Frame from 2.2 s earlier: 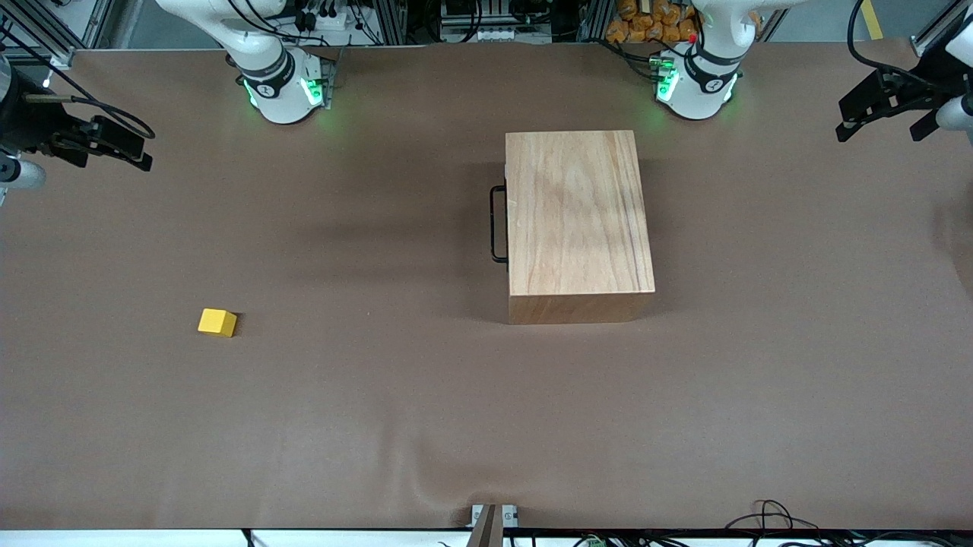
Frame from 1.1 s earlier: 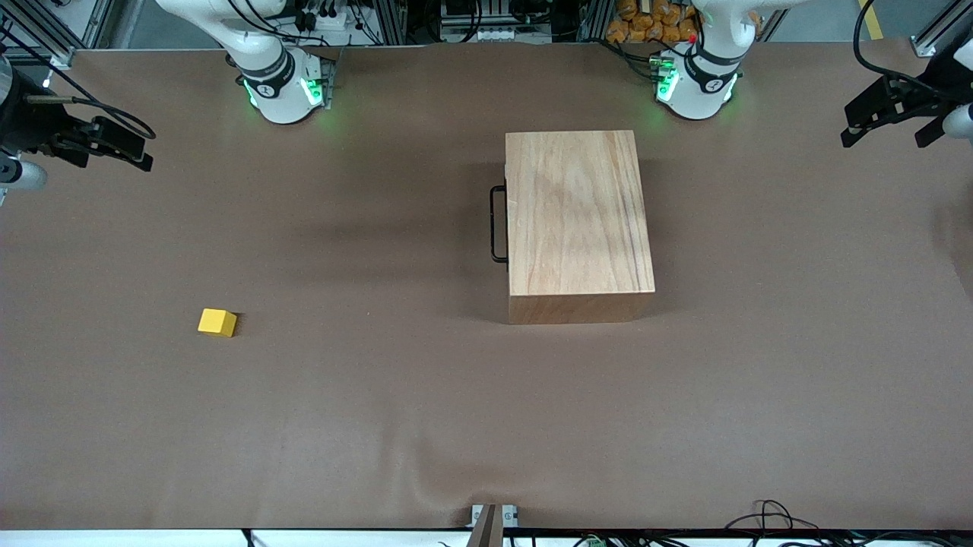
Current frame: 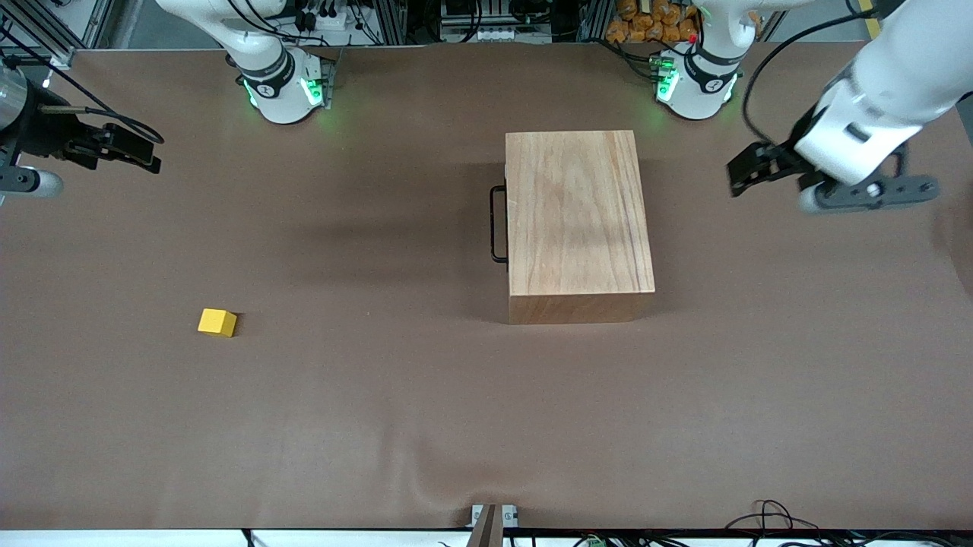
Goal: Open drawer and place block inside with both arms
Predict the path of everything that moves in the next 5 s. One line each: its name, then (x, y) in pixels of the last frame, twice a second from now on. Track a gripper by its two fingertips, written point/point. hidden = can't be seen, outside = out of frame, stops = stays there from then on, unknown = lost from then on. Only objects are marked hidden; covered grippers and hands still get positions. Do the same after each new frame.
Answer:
robot's left gripper: (734, 191)/(797, 186) (620, 225)/(677, 213) (546, 241)/(599, 225) (494, 244)/(544, 228) (461, 234)/(510, 223) (447, 233)/(493, 222) (450, 233)/(492, 222) (457, 226)/(497, 216) (458, 228)/(497, 219) (453, 232)/(492, 224) (441, 233)/(481, 227)
robot's right gripper: (99, 164)/(156, 167) (99, 164)/(157, 167) (100, 164)/(157, 168) (103, 168)/(160, 171) (102, 168)/(159, 172) (93, 163)/(149, 170) (93, 172)/(146, 181) (94, 174)/(147, 183) (99, 182)/(152, 190) (128, 217)/(179, 223) (157, 245)/(206, 255)

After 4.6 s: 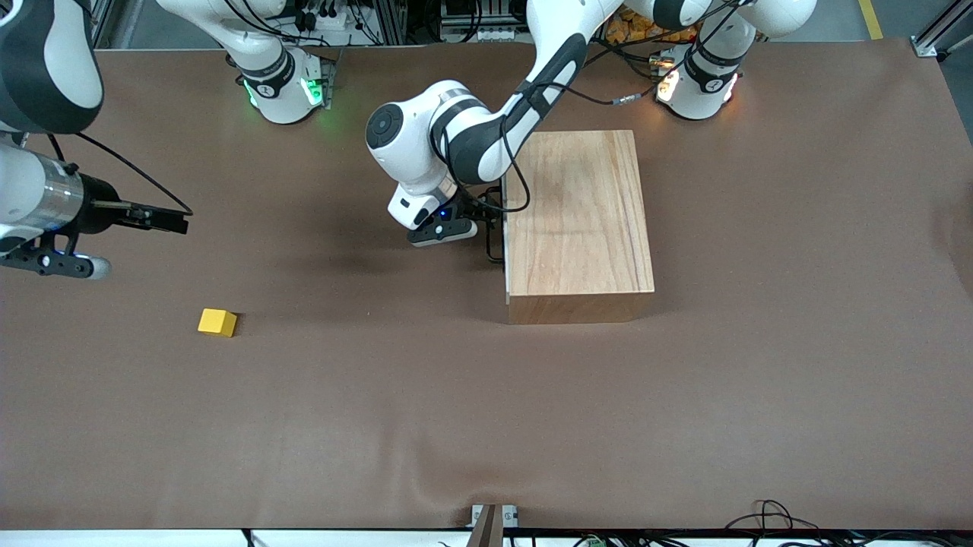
yellow block: (217, 322) (217, 322) (217, 322) (217, 322) (217, 322) (217, 322) (217, 322) (217, 322) (202, 319) (167, 288) (165, 268)
wooden drawer with black handle: (566, 225) (553, 225) (539, 225) (532, 225) (521, 226) (511, 226) stops
robot's left gripper: (451, 232)/(490, 224) (438, 233)/(478, 227) (421, 231)/(462, 228) (414, 232)/(455, 230) (408, 233)/(449, 232) (388, 227)/(431, 228) (385, 219)/(428, 220) (458, 177)/(517, 166) (711, 246)/(775, 224) (841, 264)/(907, 245) (928, 237)/outside
robot's right gripper: (133, 220)/(184, 227) (160, 249)/(208, 260) (176, 274)/(218, 286) (174, 287)/(214, 294) (187, 301)/(227, 302) (188, 314)/(228, 311) (189, 316)/(227, 315) (201, 322)/(234, 325) (198, 325)/(220, 327) (155, 289)/(180, 290) (141, 267)/(166, 268)

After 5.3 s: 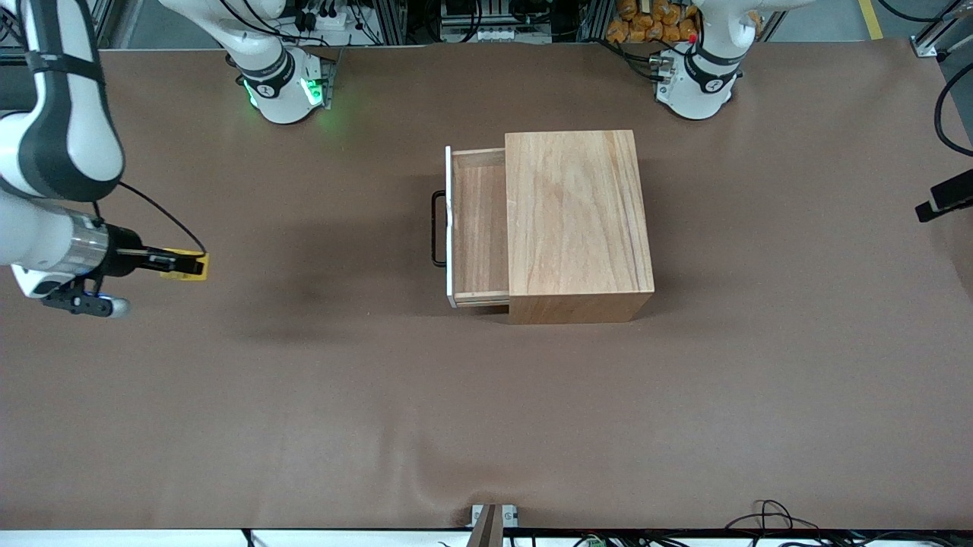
yellow block: (185, 266) (289, 252) (400, 226) (435, 219) (462, 223) (476, 233) stops
robot's left gripper: (924, 216)/outside (873, 193)/(938, 189) (864, 194)/(930, 188) (844, 174)/(909, 165) (839, 171)/(904, 164) stops
robot's right gripper: (175, 264)/(199, 268) (281, 251)/(308, 258) (394, 214)/(417, 229) (422, 205)/(434, 228) (457, 212)/(465, 235) (469, 220)/(476, 243) (475, 219)/(484, 250) (455, 209)/(468, 251) (332, 176)/(366, 216) (200, 162)/(247, 191) (105, 154)/(156, 165)

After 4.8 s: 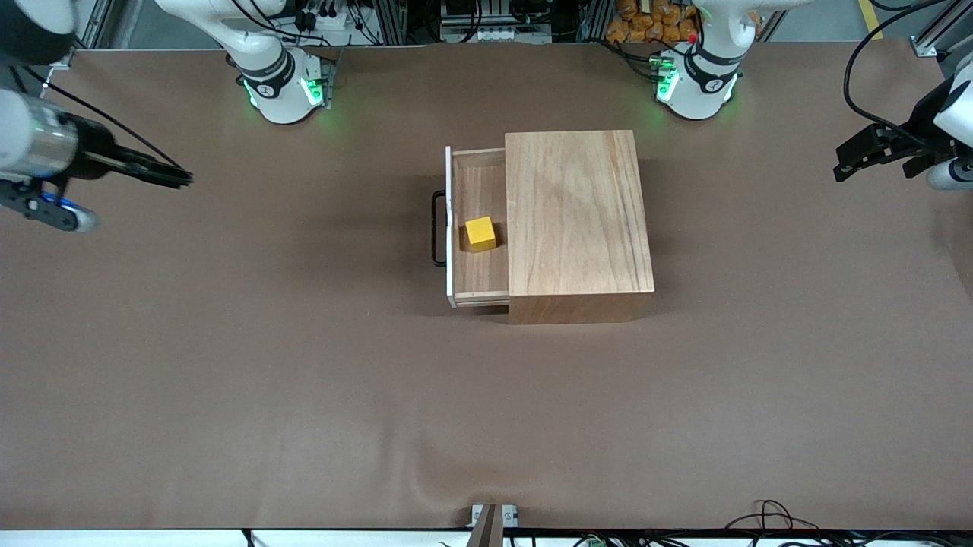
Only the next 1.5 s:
robot's right gripper: (141, 158)/(191, 178) (91, 152)/(144, 155) (78, 147)/(138, 145) (86, 151)/(150, 145)

